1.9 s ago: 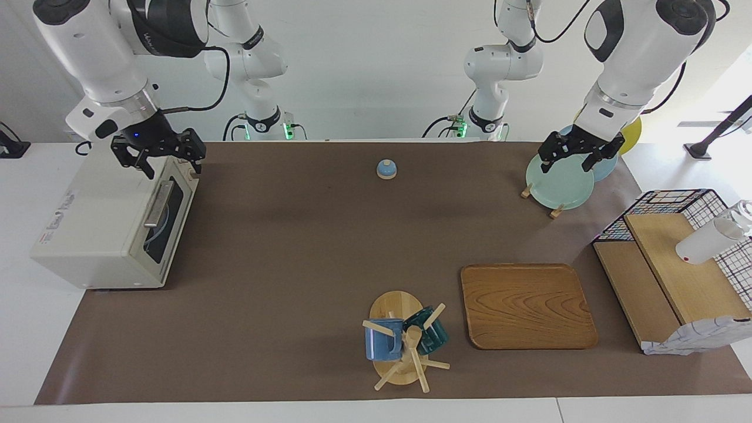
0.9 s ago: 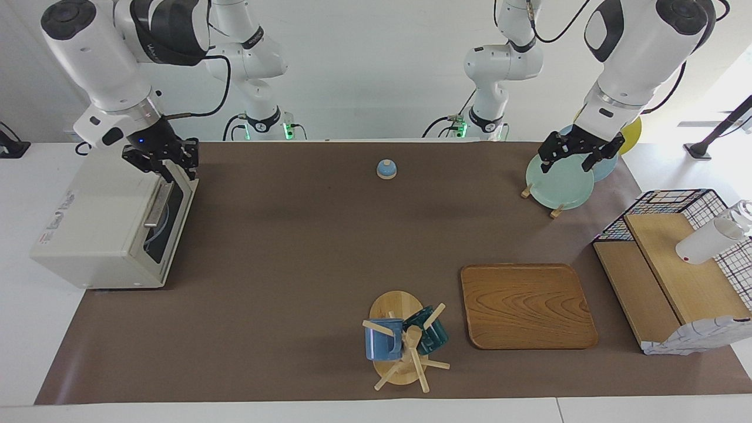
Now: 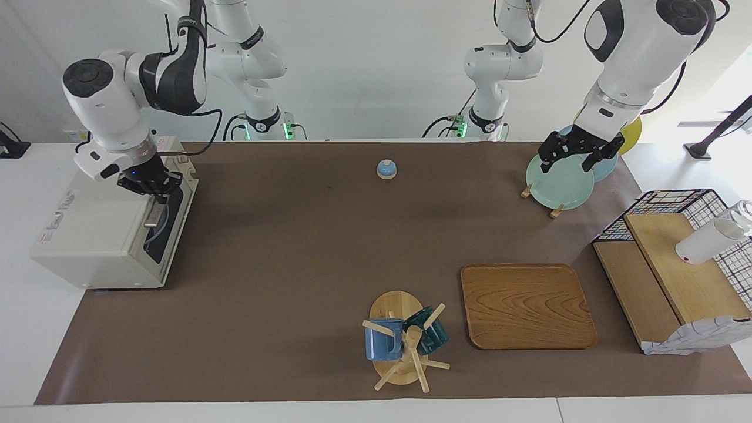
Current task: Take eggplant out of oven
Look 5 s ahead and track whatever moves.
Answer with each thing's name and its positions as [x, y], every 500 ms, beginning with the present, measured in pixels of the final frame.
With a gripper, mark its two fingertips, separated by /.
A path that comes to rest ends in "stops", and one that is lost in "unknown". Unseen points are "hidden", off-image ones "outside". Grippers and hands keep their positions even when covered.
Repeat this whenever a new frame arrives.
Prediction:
dark purple eggplant: hidden hidden [148, 220] [158, 218] [167, 217] [169, 218] [174, 220] [180, 222] [192, 224] [204, 227] [258, 225]
light blue plate: [146, 221] [146, 221] [146, 221] [154, 222] [160, 223] [162, 224] [165, 224] [174, 225] [190, 228] [206, 230] [269, 226]
oven door with glass window: [168, 220] [170, 221] [175, 224] [194, 231] [203, 236] stops
robot's right gripper: [162, 201]/[163, 201] [166, 203]/[166, 203] [195, 212]/[196, 212] [225, 231]/[225, 231] [236, 242]/[237, 241] [237, 245]/[239, 245] [217, 223]/[234, 223] [201, 220]/[217, 220] [196, 220]/[202, 220] [215, 221]/[216, 221] [306, 216]/[307, 216]

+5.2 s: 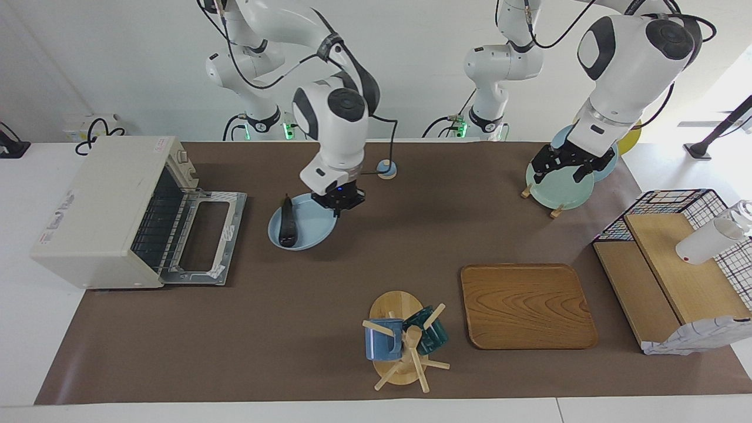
dark purple eggplant: [288, 223] [350, 225] [376, 224] [382, 227] [385, 227] [384, 227] [383, 227] [382, 227] [384, 227] [391, 227] [431, 236]
light blue plate: [302, 222] [364, 226] [382, 228] stops
oven door with glass window: [206, 237] [206, 237] [206, 237] [206, 237] [206, 237] [205, 237] [204, 236] [192, 231] [175, 223] [168, 220] [168, 220]
robot's left gripper: [539, 180]/[576, 179] [540, 180]/[577, 179] [537, 180]/[573, 179] [532, 181]/[567, 180] [465, 194]/[501, 196] [392, 223]/[425, 225] [369, 227]/[400, 231] [370, 229]/[400, 233] [367, 228]/[396, 232] [375, 231]/[387, 233] [417, 228]/[429, 228]
robot's right gripper: [336, 215]/[337, 215] [399, 224]/[400, 224] [411, 222]/[417, 223] [376, 229]/[383, 230] [290, 236]/[291, 236] [251, 245]/[252, 245] [239, 242]/[239, 242] [227, 231]/[227, 231] [163, 203]/[164, 203] [159, 182]/[166, 182] [172, 174]/[187, 173]

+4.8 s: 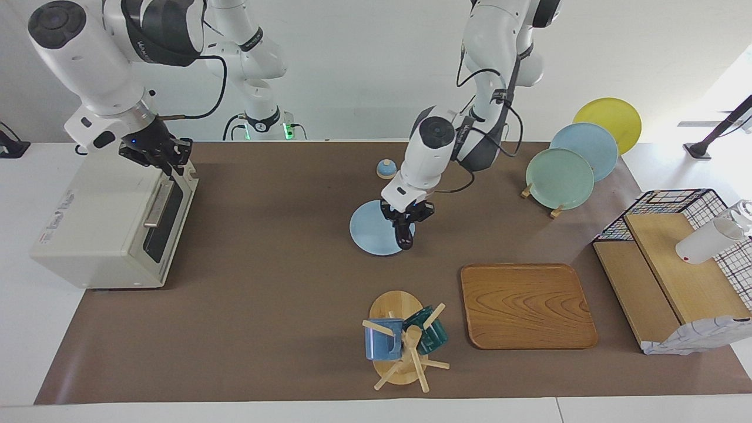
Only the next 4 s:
dark purple eggplant: [402, 228] [489, 255] [526, 298] stops
robot's left gripper: [393, 227]/[405, 228] [479, 253]/[492, 252] [518, 302]/[530, 301] [516, 303]/[528, 303] [514, 297]/[546, 298] [551, 228]/[589, 227] [547, 167]/[585, 165] [536, 166]/[572, 164] [535, 163]/[572, 162]
robot's right gripper: [169, 173]/[180, 172] [164, 169]/[201, 167] [160, 162]/[201, 160] stops

